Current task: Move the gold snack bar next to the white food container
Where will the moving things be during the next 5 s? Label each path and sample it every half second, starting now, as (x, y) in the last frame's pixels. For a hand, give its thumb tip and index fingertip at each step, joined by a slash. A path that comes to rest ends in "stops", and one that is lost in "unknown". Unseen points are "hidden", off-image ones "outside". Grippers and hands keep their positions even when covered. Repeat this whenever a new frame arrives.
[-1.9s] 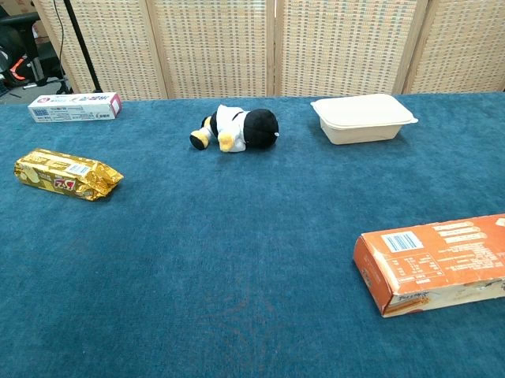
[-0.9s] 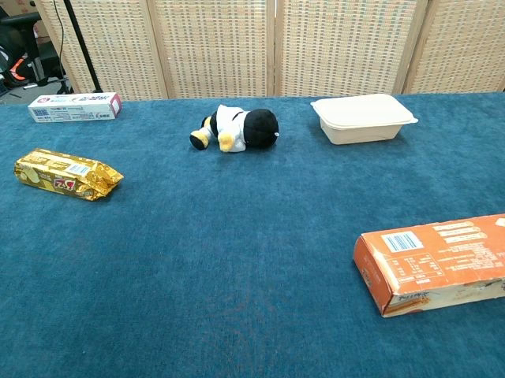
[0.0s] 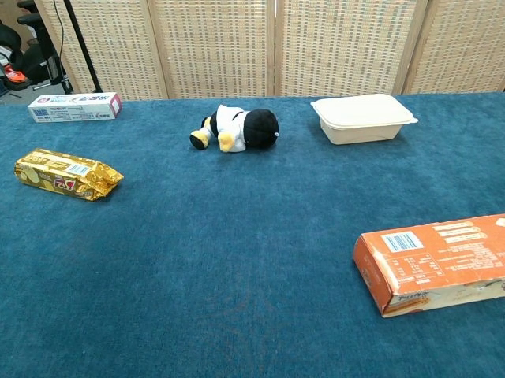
gold snack bar: (68, 174) (68, 174) (68, 174) (68, 174) (68, 174) (68, 174) (79, 178) (87, 183) (96, 186) (116, 191) (124, 196)
left hand: outside outside outside (0, 137)/(2, 117) (8, 147)/(11, 129) (31, 157)/(33, 140) (47, 166)/(52, 148) (47, 178)/(57, 157) (55, 184)/(64, 162) (72, 188)/(83, 166) (79, 197)/(91, 173)

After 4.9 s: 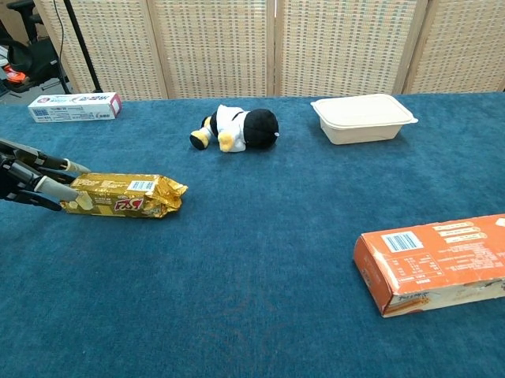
gold snack bar: (122, 195) (130, 199) (139, 205) (150, 211) (172, 215) (201, 221) (227, 223) (253, 226) (262, 226) stops
left hand: (77, 196)/(89, 172) (83, 201)/(97, 177) (86, 210)/(101, 186) (92, 216)/(108, 193) (112, 220)/(127, 196) (140, 228)/(154, 203) (169, 222)/(178, 198) (197, 221)/(202, 198) (178, 201)/(185, 171) (82, 176)/(105, 121) outside

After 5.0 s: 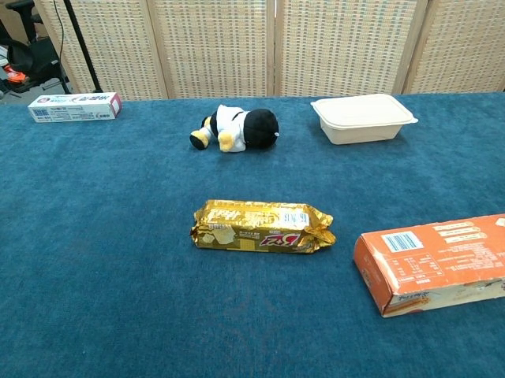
right hand: outside outside (469, 208)/(400, 102) (357, 231)/(309, 134) (322, 243)/(284, 152) (302, 248)/(272, 161) (282, 253)/(258, 169) (264, 256)/(244, 175) (250, 254)/(231, 177) (239, 244)/(219, 172) (242, 241)/(219, 172)

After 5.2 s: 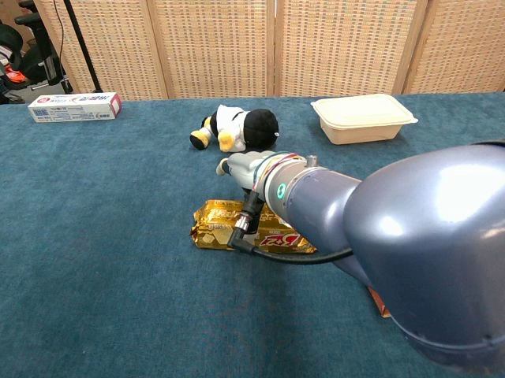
gold snack bar: (262, 226) (264, 220) (287, 206) (296, 200) (303, 192) (322, 181) (340, 171) (345, 169) stops
right hand: (244, 240)/(219, 172) (245, 228)/(222, 163) (271, 217)/(249, 157) (279, 211)/(258, 152) (285, 199)/(265, 142) (305, 185)/(286, 130) (333, 177)/(316, 123) (348, 176)/(330, 121) (364, 171)/(346, 117) (386, 157)/(366, 95) (436, 158)/(393, 68)

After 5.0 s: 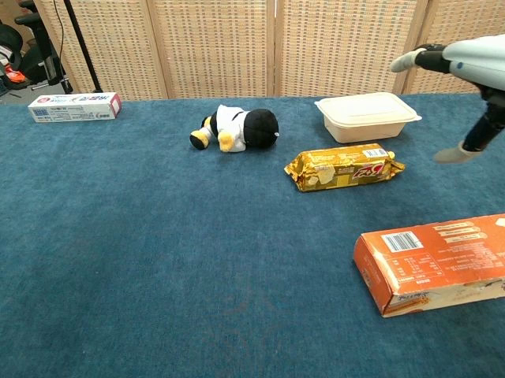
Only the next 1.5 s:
right hand: (436, 158)/(393, 68) (503, 169)/(487, 69) outside outside

